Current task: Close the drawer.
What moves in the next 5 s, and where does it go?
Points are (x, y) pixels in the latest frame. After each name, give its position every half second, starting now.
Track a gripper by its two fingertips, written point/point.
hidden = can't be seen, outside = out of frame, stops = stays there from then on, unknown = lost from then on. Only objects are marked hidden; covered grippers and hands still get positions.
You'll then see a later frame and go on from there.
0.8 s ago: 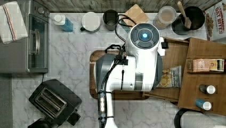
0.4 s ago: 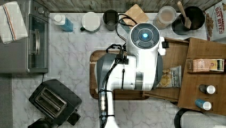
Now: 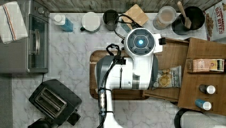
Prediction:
wooden drawer with black handle: (166, 68) (166, 68) (166, 68) (166, 68) (166, 68) (166, 68) (166, 68) (171, 69) (181, 71) (188, 72) (193, 73)
bag of potato chips: (166, 78) (166, 78) (166, 78) (166, 78) (166, 78) (166, 78) (166, 78) (170, 78) (180, 80) hidden hidden
gripper: (135, 52)/(133, 50) (135, 55)/(132, 54) (134, 57)/(131, 57) (133, 56)/(130, 55) (132, 56)/(130, 56) (131, 61)/(128, 60) (132, 64)/(130, 64) (138, 63)/(136, 63) (147, 61)/(144, 62) (167, 64)/(164, 64) (172, 68)/(169, 67)

